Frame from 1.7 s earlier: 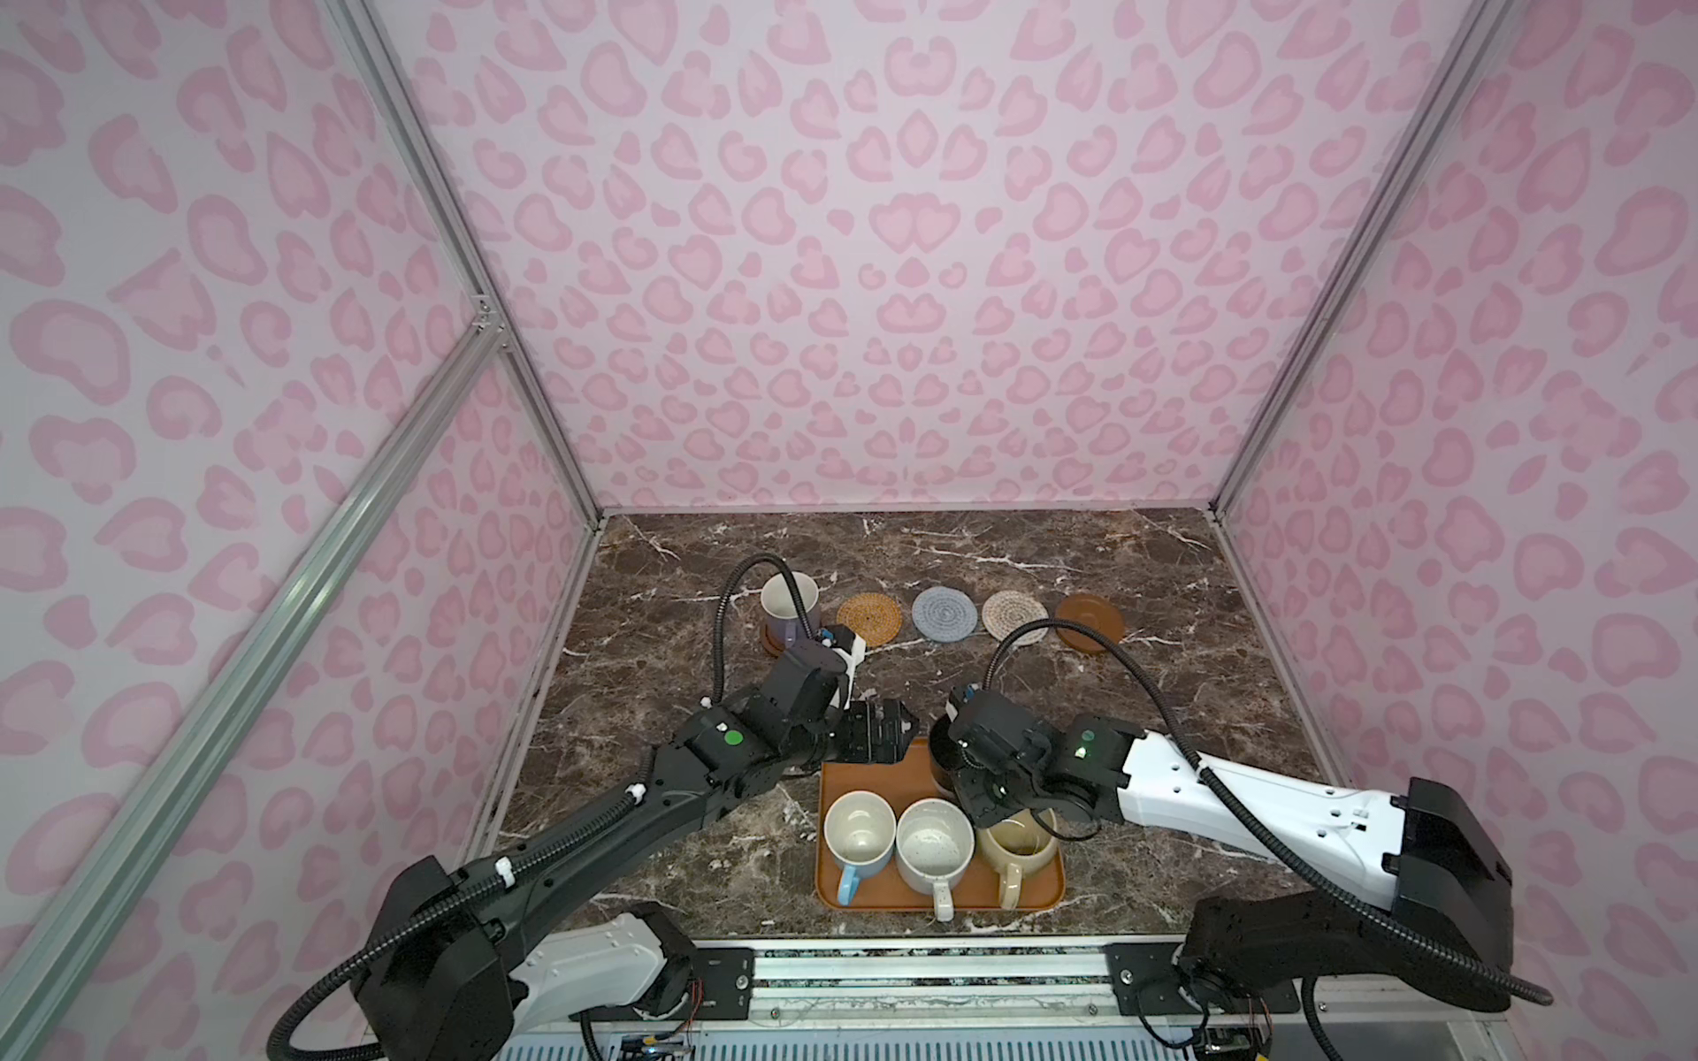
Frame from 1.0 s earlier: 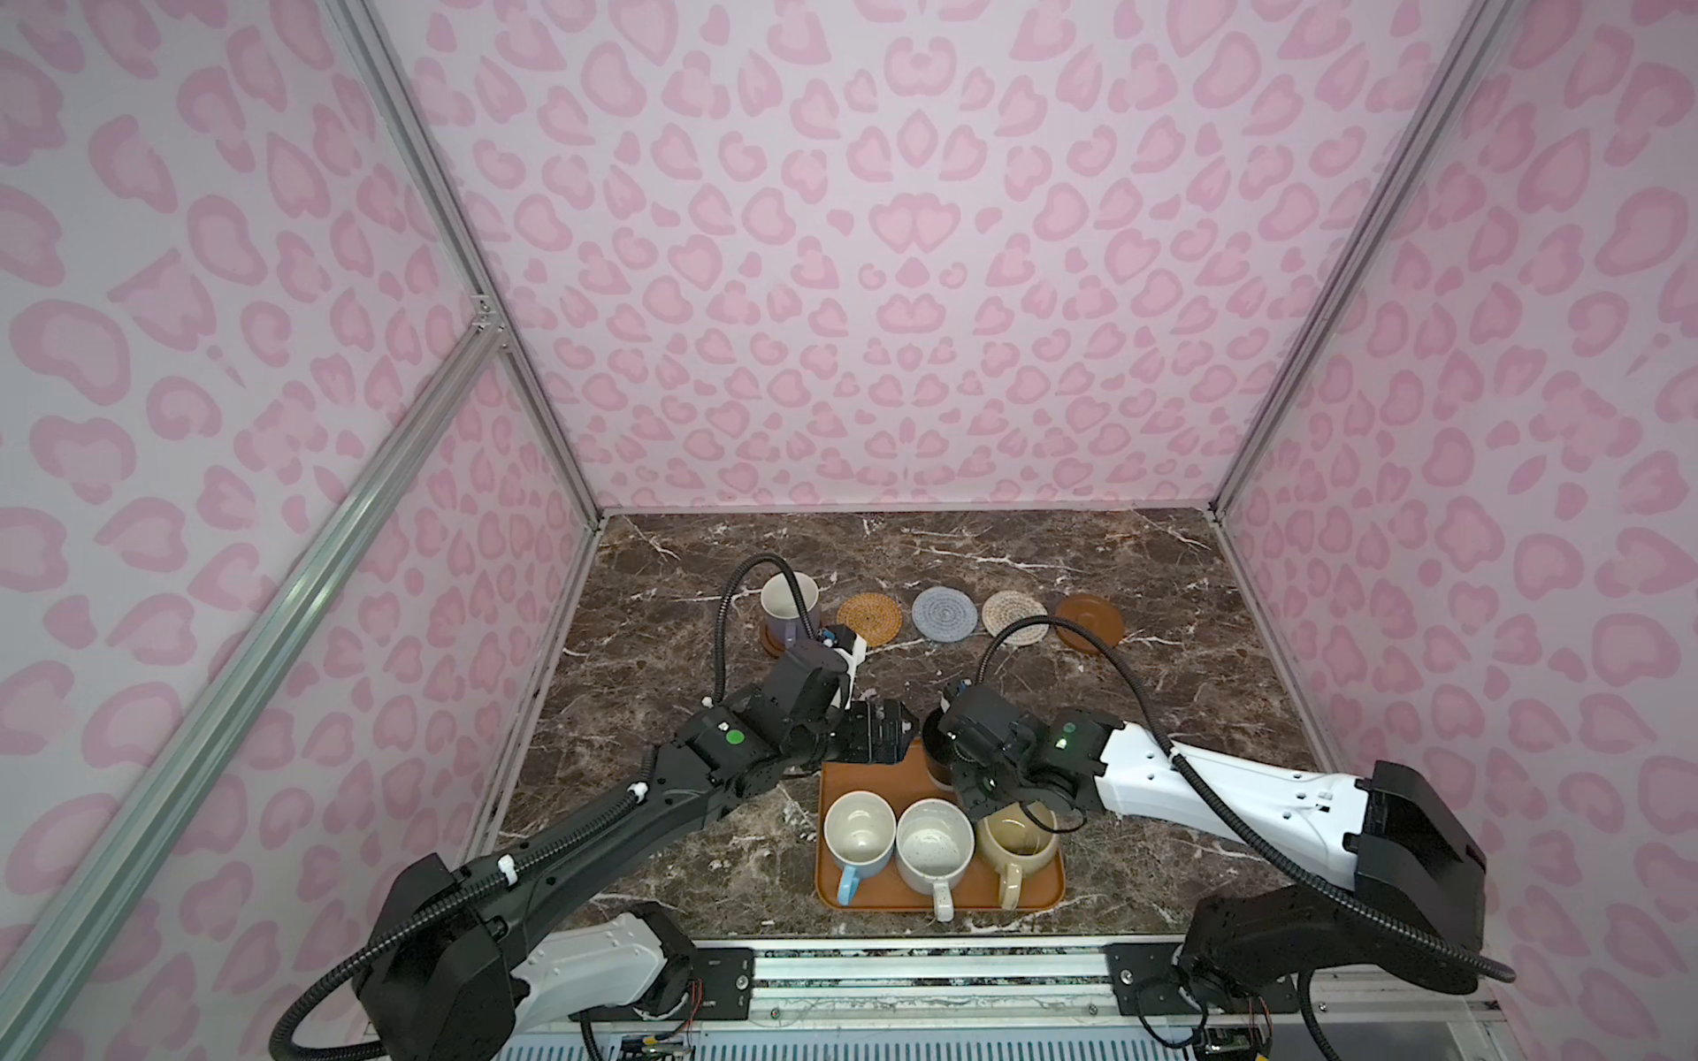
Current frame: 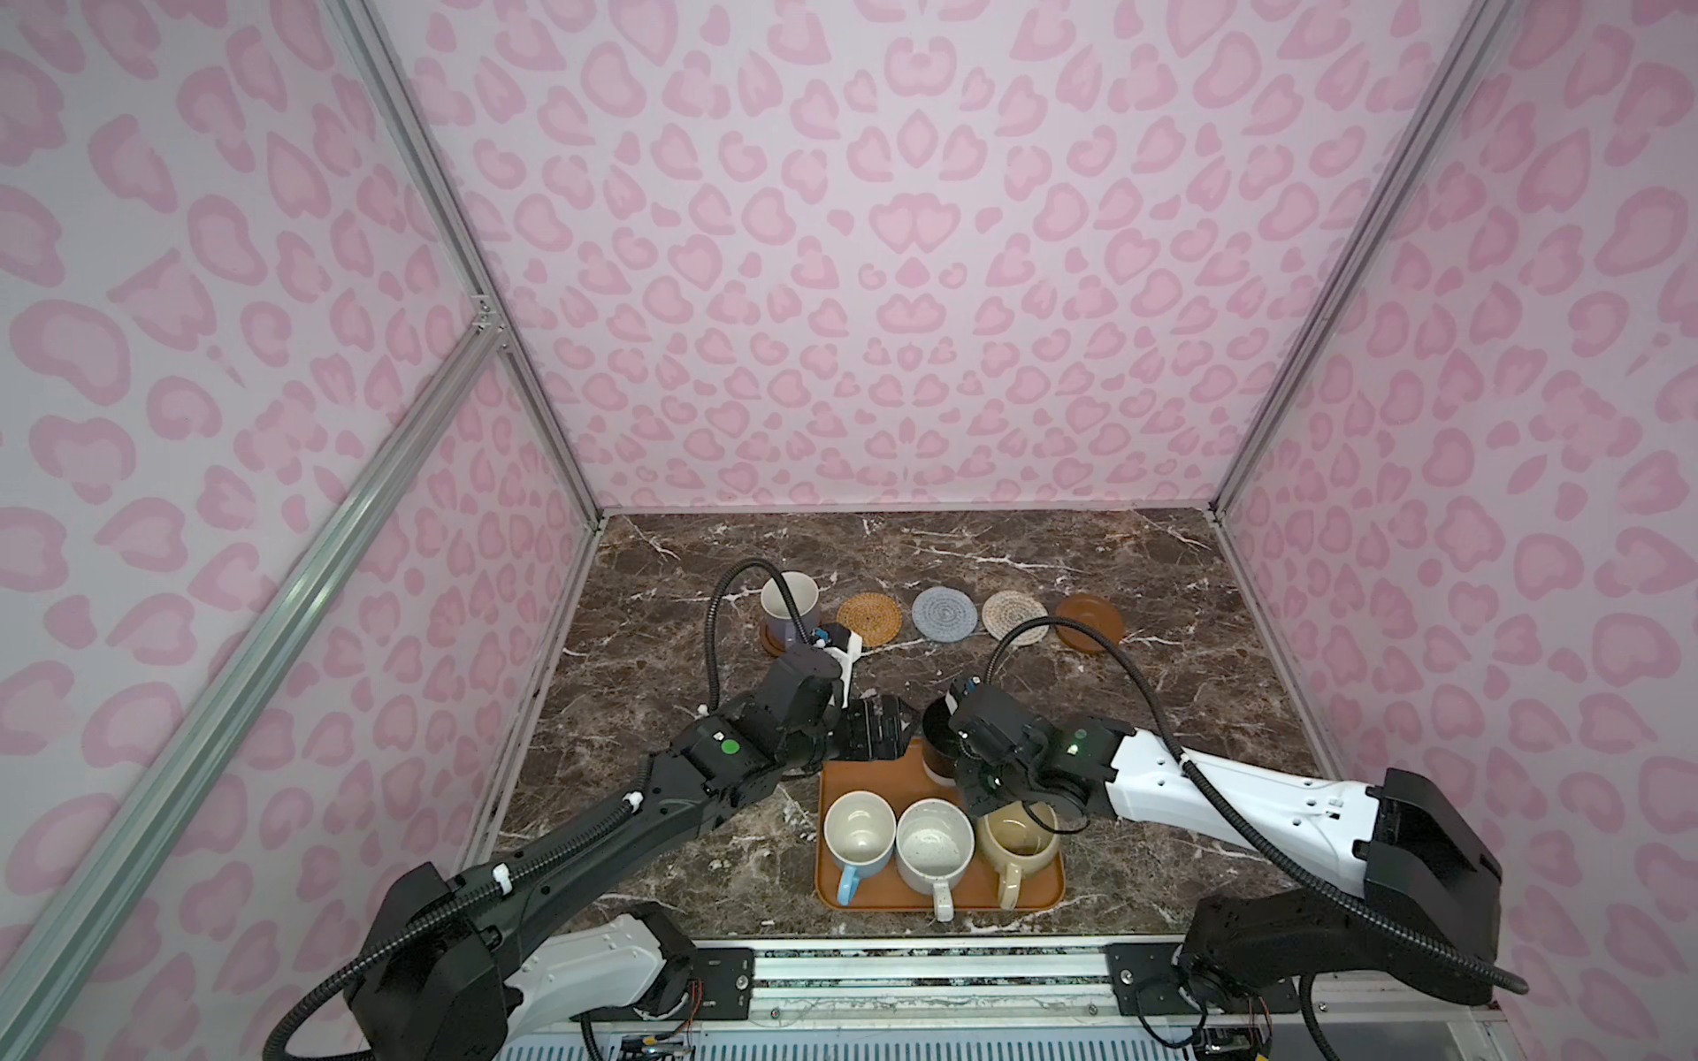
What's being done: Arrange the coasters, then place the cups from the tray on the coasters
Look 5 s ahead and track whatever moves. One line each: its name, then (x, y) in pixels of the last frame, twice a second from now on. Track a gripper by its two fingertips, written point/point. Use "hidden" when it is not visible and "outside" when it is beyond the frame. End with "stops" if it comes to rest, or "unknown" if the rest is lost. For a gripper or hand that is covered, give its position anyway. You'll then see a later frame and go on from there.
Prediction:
black mug: (947, 732) (943, 696) (924, 651) (895, 612) (876, 593) hidden hidden hidden (868, 589) stops
robot's left gripper: (863, 716)/(919, 715) (865, 697)/(920, 694) (827, 647)/(882, 634) (780, 626)/(828, 600) (771, 623)/(816, 593) (773, 625)/(818, 596) (772, 626)/(816, 597) (770, 631)/(815, 602) (770, 636)/(818, 609) (781, 700)/(840, 687) (806, 799)/(872, 809)
robot's right gripper: (963, 777)/(971, 774) (959, 746)/(967, 743) (933, 687)/(942, 686) (893, 642)/(900, 641) (869, 620)/(877, 620) (866, 624)/(874, 624) (865, 623)/(875, 623) (858, 626)/(879, 625) (853, 620)/(918, 615) (899, 661)/(965, 646) (924, 712)/(985, 689)

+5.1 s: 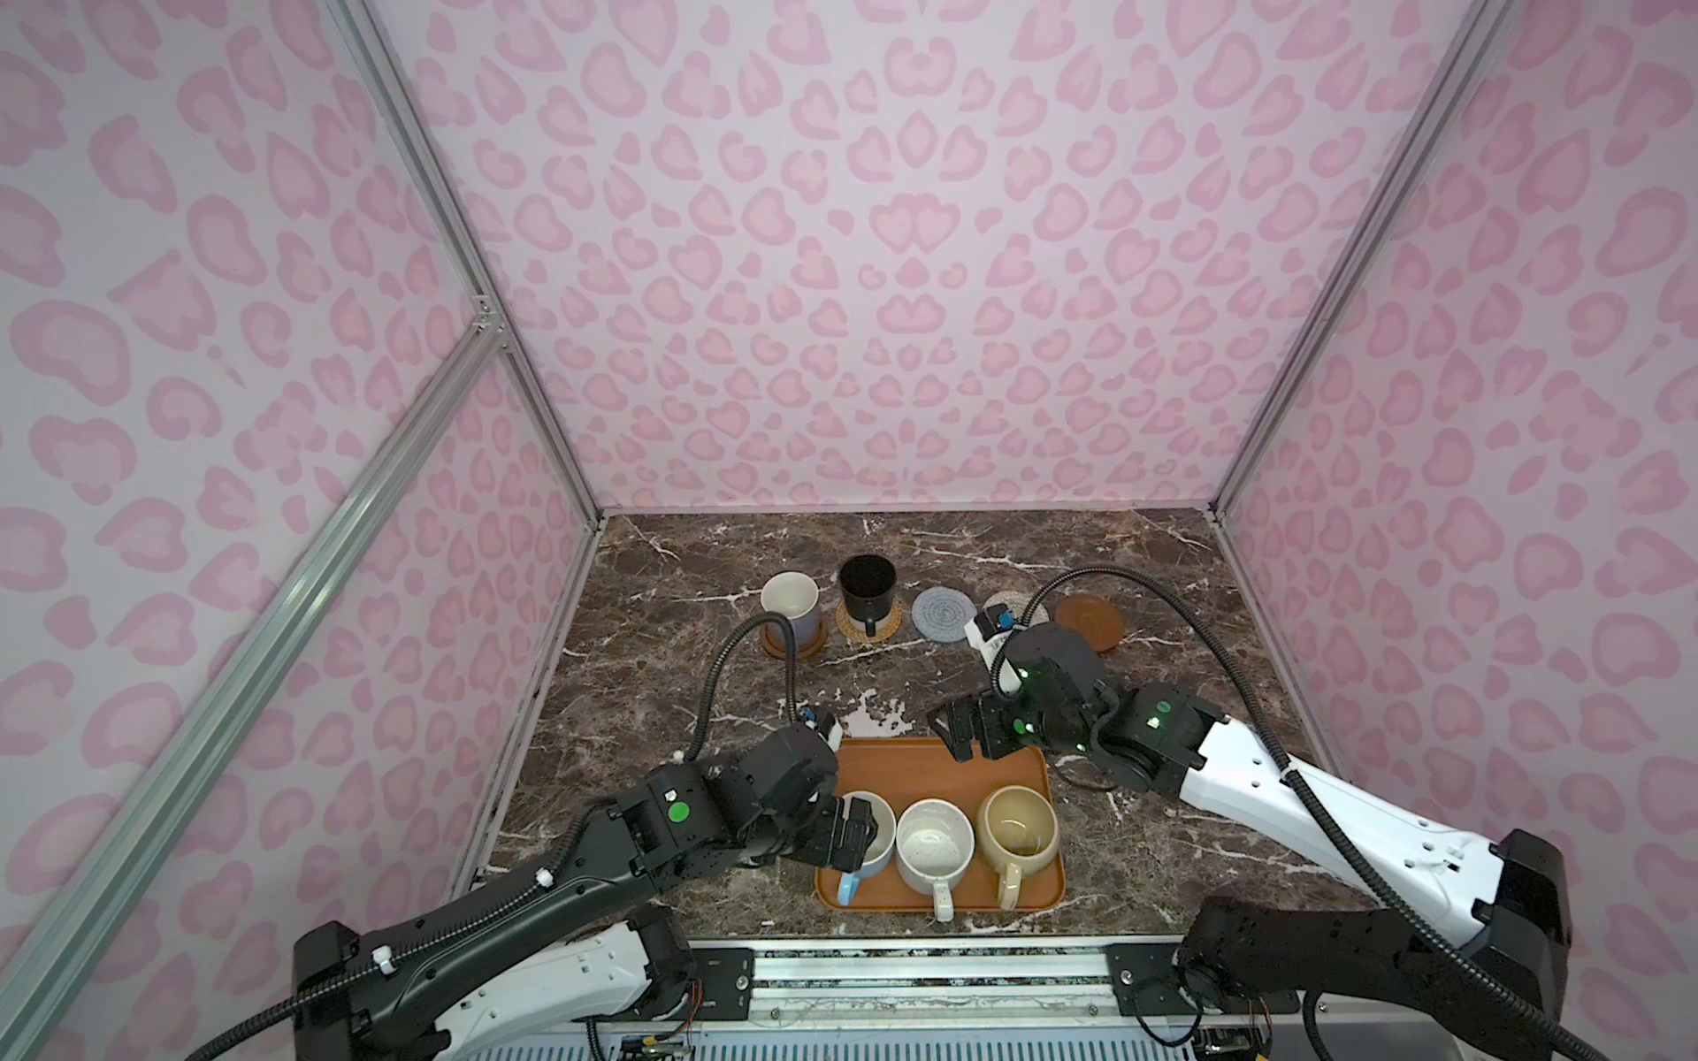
light blue mug with white interior: (860, 838) (860, 838) (857, 828) (852, 814) (844, 801) (842, 782) (845, 740) (874, 679) (922, 621) hidden hidden
robot's left gripper: (812, 812)/(878, 827) (822, 848)/(886, 871) (826, 851)/(870, 865) (834, 851)/(857, 857) (838, 845)/(844, 846) (842, 828)/(849, 829) (839, 785)/(847, 786) (867, 725)/(875, 726) (913, 654)/(920, 655) (935, 622)/(943, 623) (944, 610)/(950, 611)
robot's right gripper: (929, 718)/(991, 696) (937, 715)/(998, 696) (927, 709)/(987, 691) (921, 703)/(980, 686) (917, 709)/(974, 692) (899, 740)/(944, 720) (917, 706)/(966, 693) (964, 659)/(1016, 657) (987, 625)/(1038, 631) (999, 609)/(1050, 617) (1011, 606)/(1063, 613)

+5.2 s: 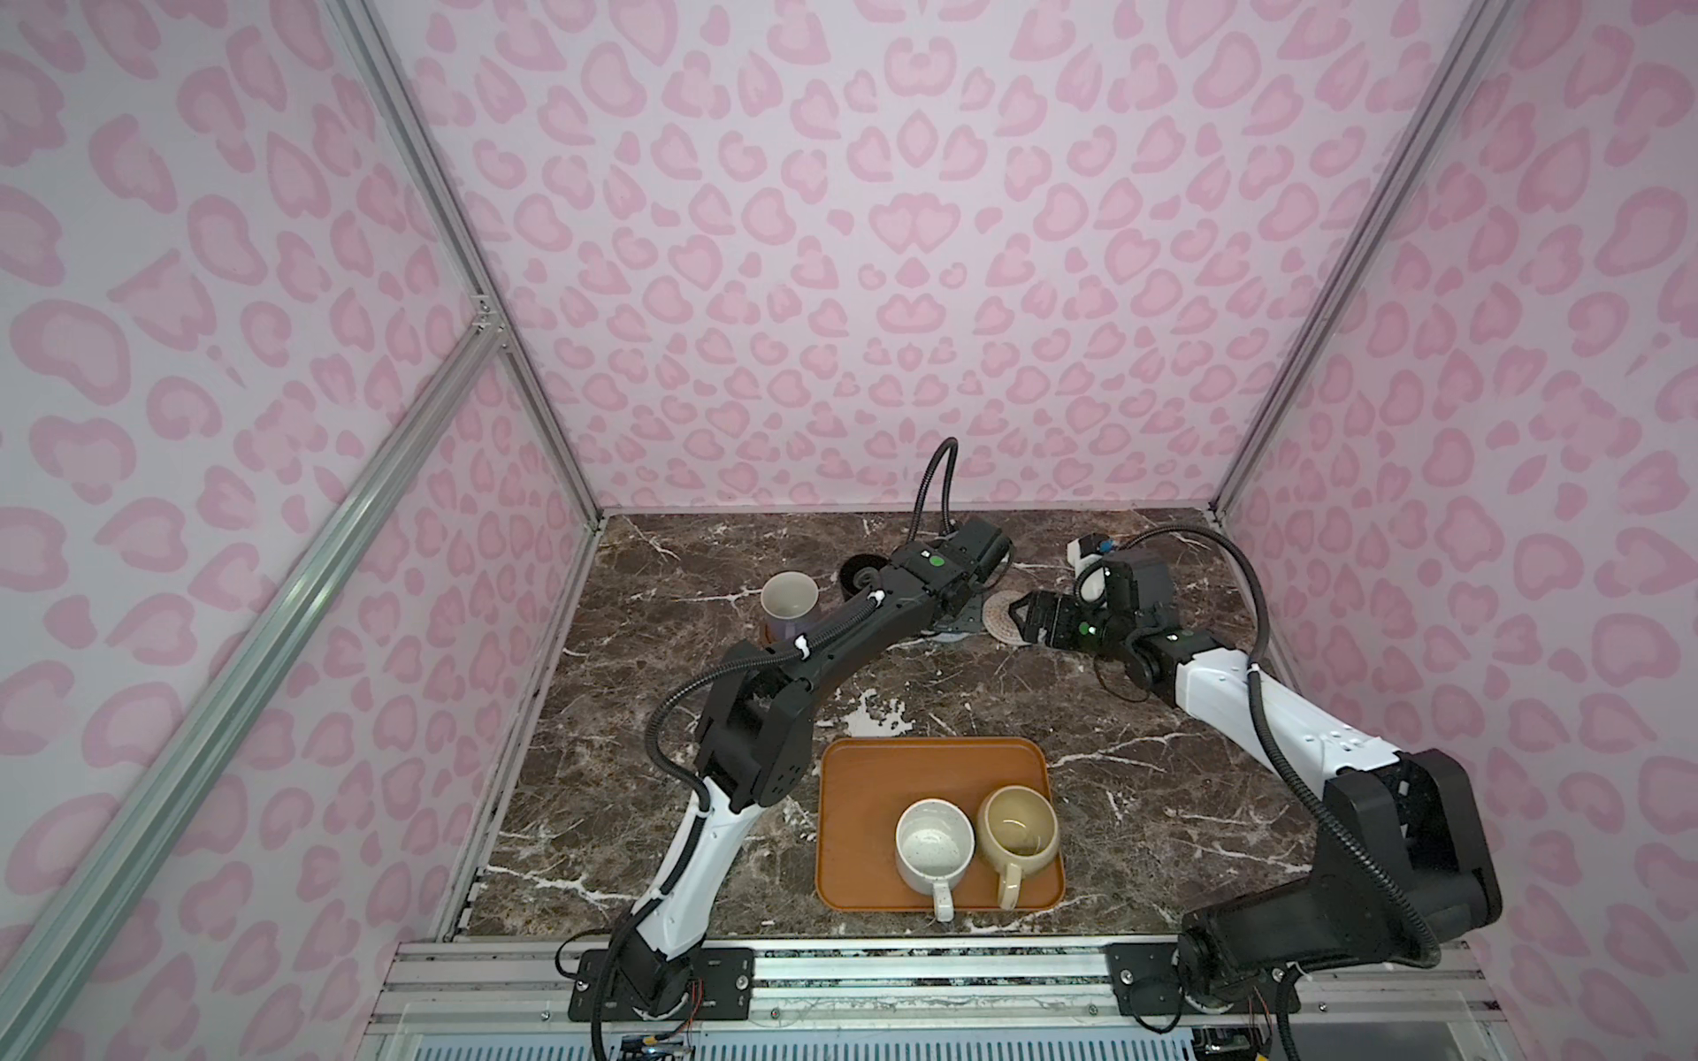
robot's left gripper: (944, 608)/(951, 608) (951, 610)/(957, 610) (944, 608)/(950, 608) (947, 612)/(953, 613) (943, 619)/(961, 619) (925, 606)/(987, 606) (897, 627)/(962, 624) (866, 686)/(928, 684) (858, 751)/(913, 747) (845, 777)/(900, 771) (844, 782)/(897, 776)
robot's right gripper: (1011, 609)/(1063, 617) (1016, 610)/(1067, 620) (1018, 610)/(1068, 620) (1016, 611)/(1066, 622) (1014, 611)/(1064, 621) (1017, 607)/(1068, 619) (996, 651)/(1054, 654) (971, 736)/(1033, 716) (946, 853)/(1003, 812) (926, 914)/(972, 876) (929, 903)/(959, 883)

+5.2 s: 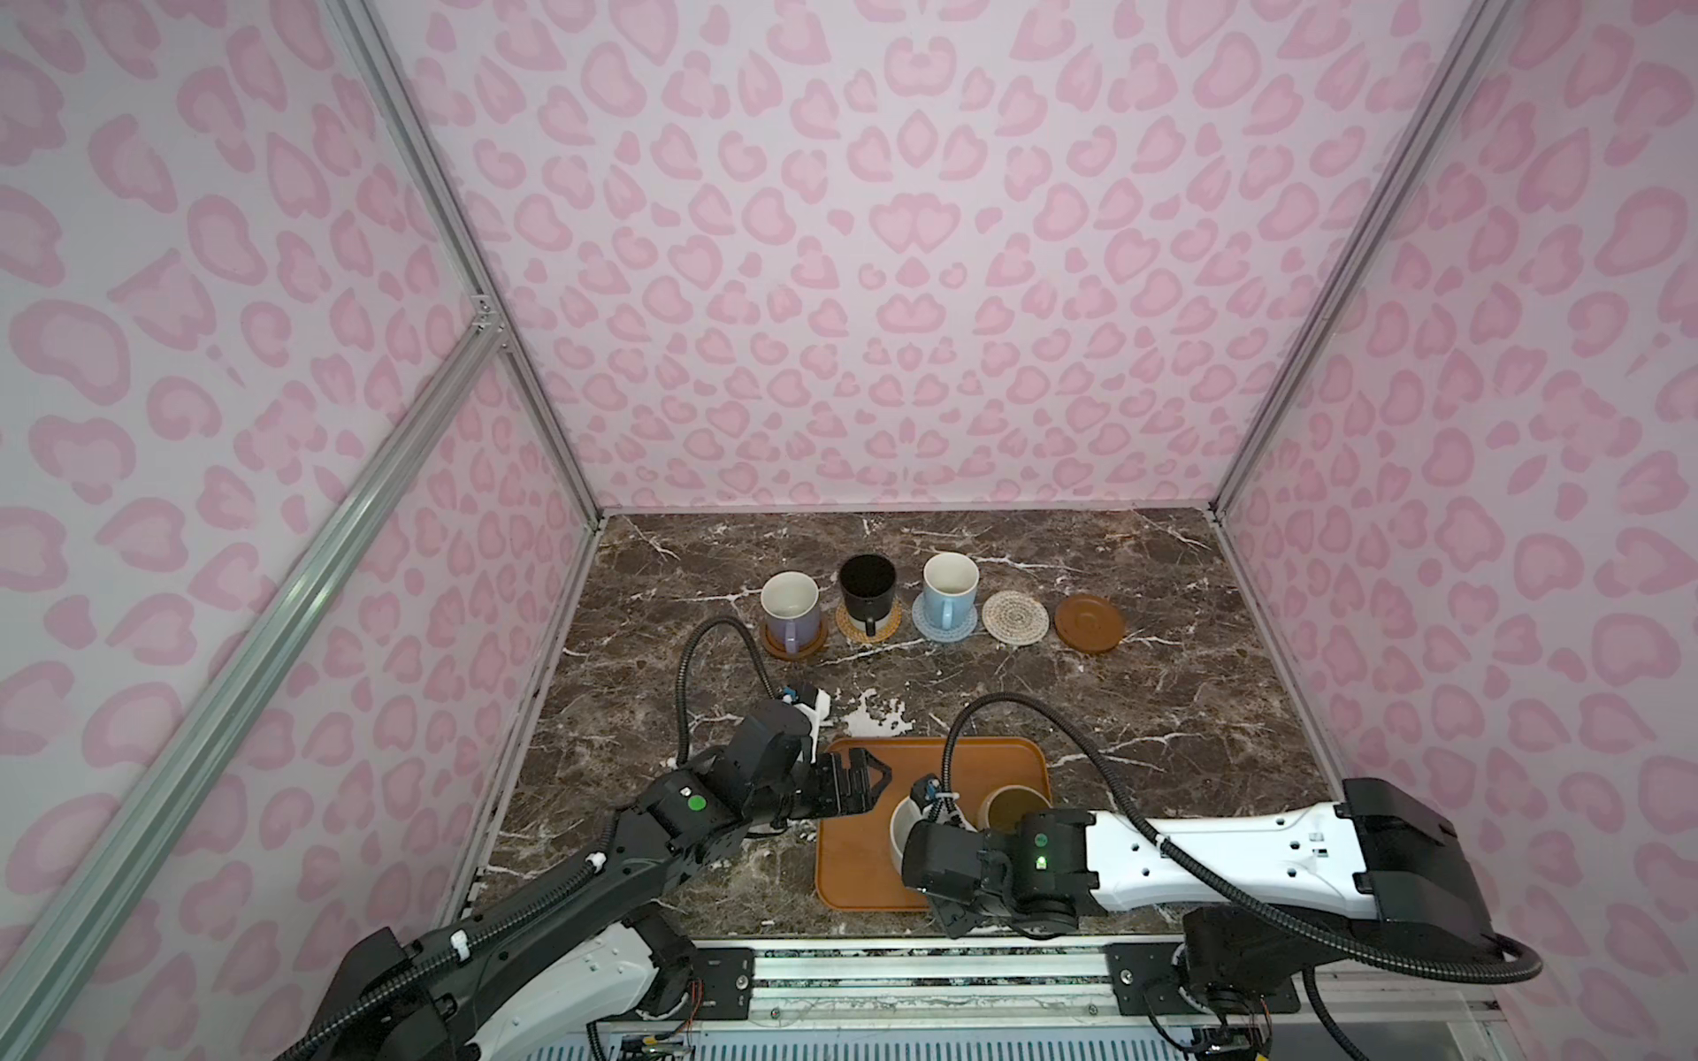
white mug: (926, 841) (917, 827) (910, 813) (909, 759) (935, 688) (992, 629) (1019, 601) stops
robot's left gripper: (838, 779)/(890, 771) (823, 777)/(875, 767) (818, 776)/(870, 766) (828, 748)/(877, 741) (844, 707)/(895, 703) (868, 654)/(921, 646) (904, 611)/(958, 598) (939, 591)/(992, 577) (954, 594)/(1006, 578) stops
robot's right gripper: (931, 893)/(957, 877) (927, 882)/(943, 871) (928, 864)/(939, 857) (926, 807)/(936, 802) (948, 732)/(959, 728) (1000, 671)/(1011, 669) (1030, 634)/(1041, 634) (1028, 620)/(1039, 620) stops

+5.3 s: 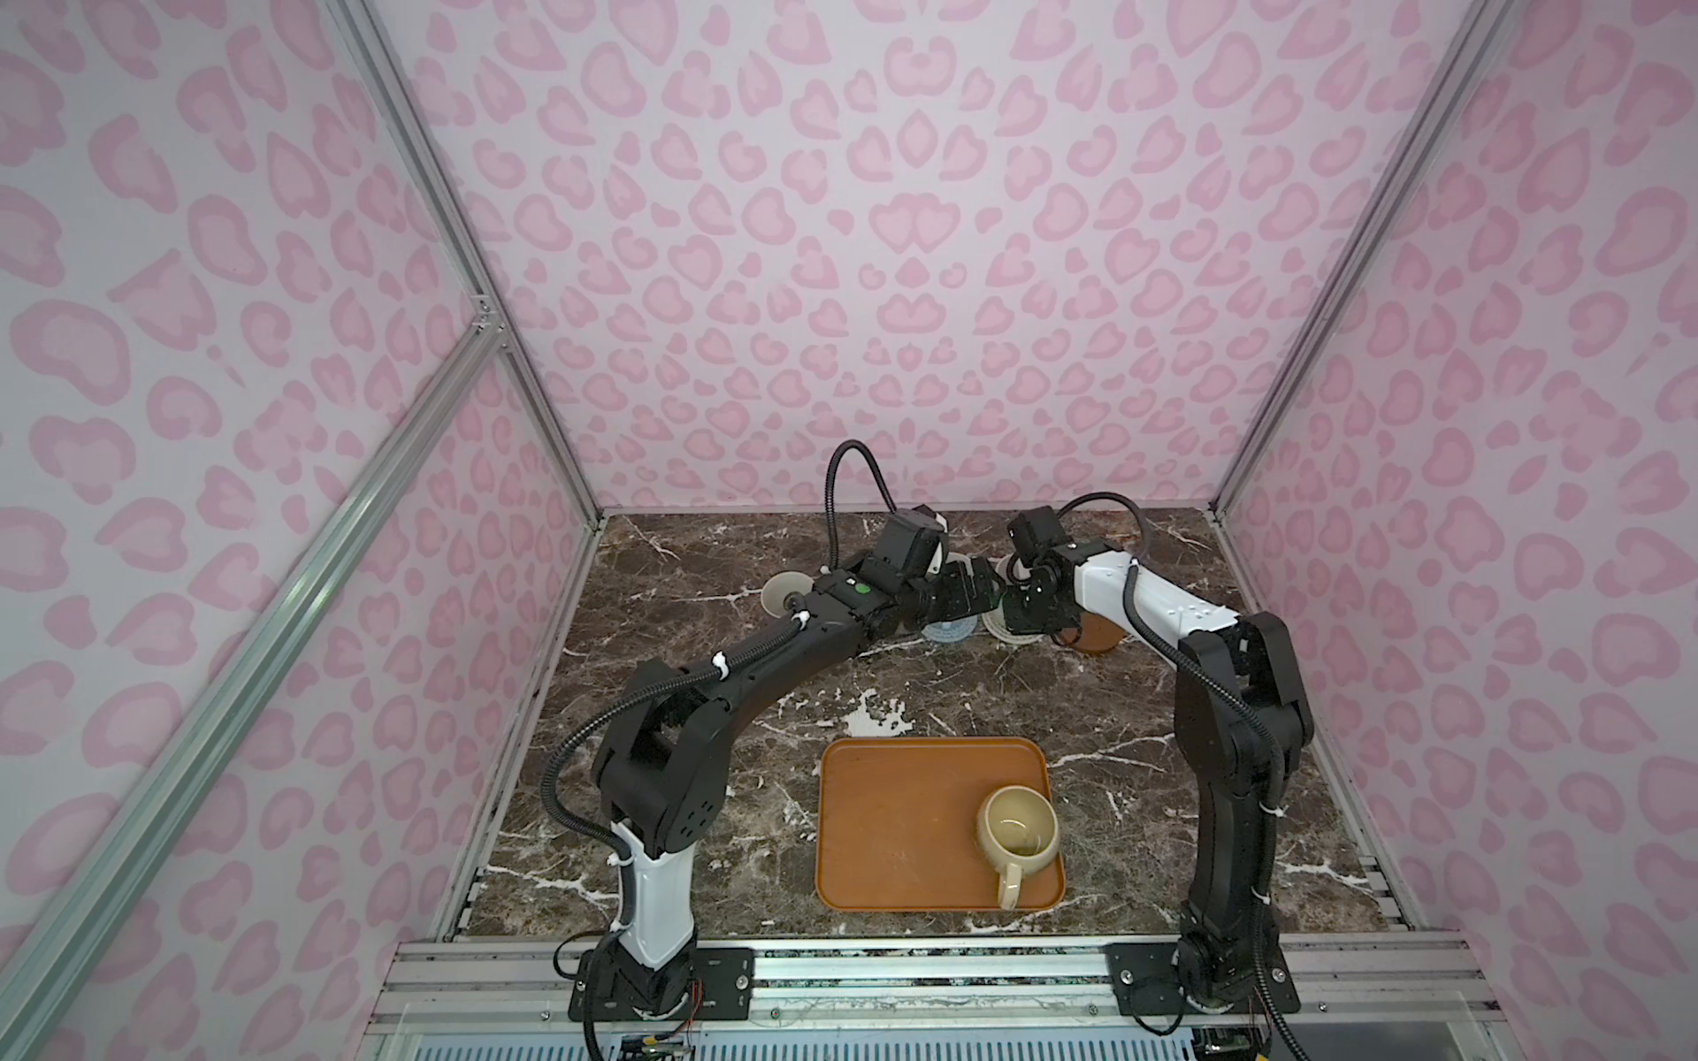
tan mug: (1016, 838) (1016, 838) (1016, 838) (1016, 838) (1016, 838) (1016, 838) (1016, 837) (1015, 832) (1012, 821) (1011, 811) (1010, 803)
robot's left gripper: (953, 599)/(1005, 584) (950, 597)/(1003, 581) (939, 598)/(992, 583) (932, 623)/(984, 611) (923, 684)/(975, 679) (916, 724)/(970, 723) (903, 744)/(957, 742) (886, 769)/(939, 765) (885, 782)/(938, 778) stops
robot's right gripper: (1021, 624)/(1032, 624) (1015, 622)/(1040, 621) (1011, 609)/(1076, 610) (1016, 651)/(1085, 651) (1015, 735)/(1086, 726) (1015, 830)/(1086, 808) (1001, 879)/(1070, 854) (993, 886)/(1054, 865) (1017, 862)/(1046, 853) (1014, 860)/(1041, 851) (1017, 856)/(1031, 852)

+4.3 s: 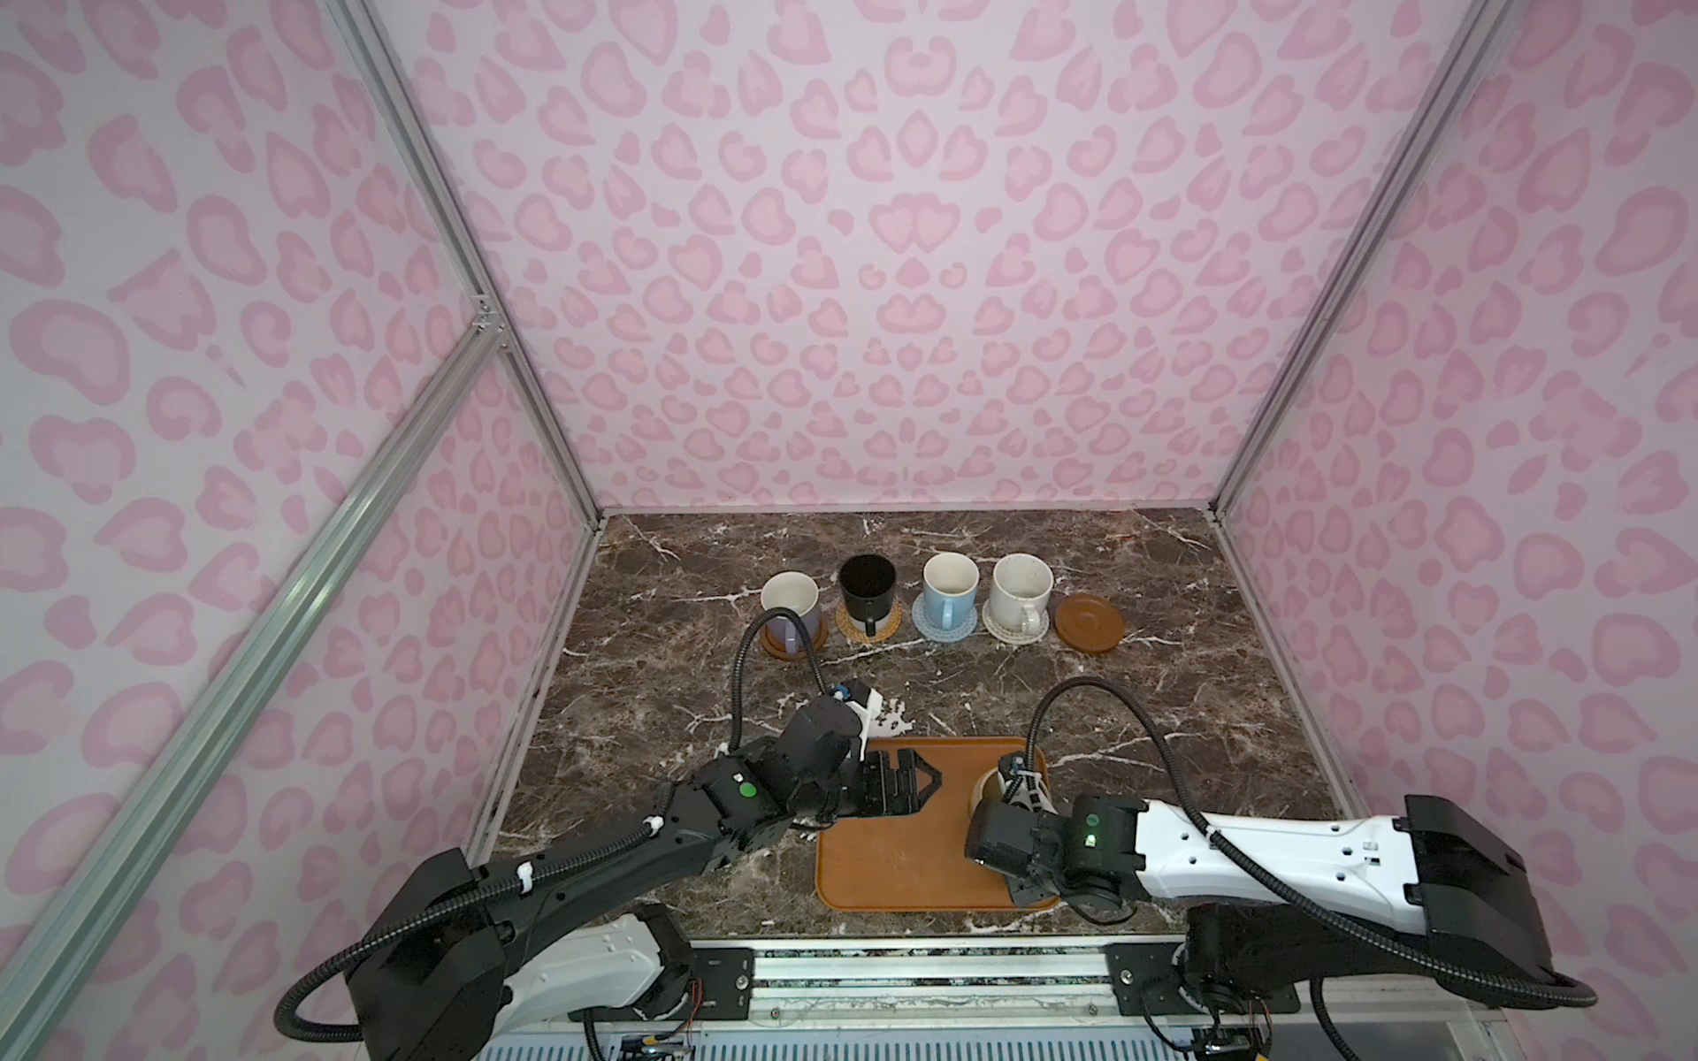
tan mug: (1011, 814) (1011, 806) (1008, 799) (1015, 766) (1022, 732) (1049, 673) (1070, 634) (1085, 609) stops
robot's left gripper: (888, 782)/(940, 777) (888, 782)/(940, 778) (889, 784)/(942, 779) (898, 774)/(948, 768) (918, 732)/(968, 726) (945, 673)/(999, 671) (969, 628)/(1025, 624) (992, 602)/(1048, 597) (1009, 598)/(1065, 592) (1006, 604)/(1061, 594) (1006, 613)/(1060, 603)
robot's right gripper: (1012, 861)/(1045, 850) (1019, 858)/(1038, 853) (1017, 851)/(1028, 847) (1023, 834)/(1034, 831) (1033, 787)/(1045, 785) (1056, 729)/(1067, 728) (1070, 686)/(1081, 687) (1090, 648)/(1101, 649) stops

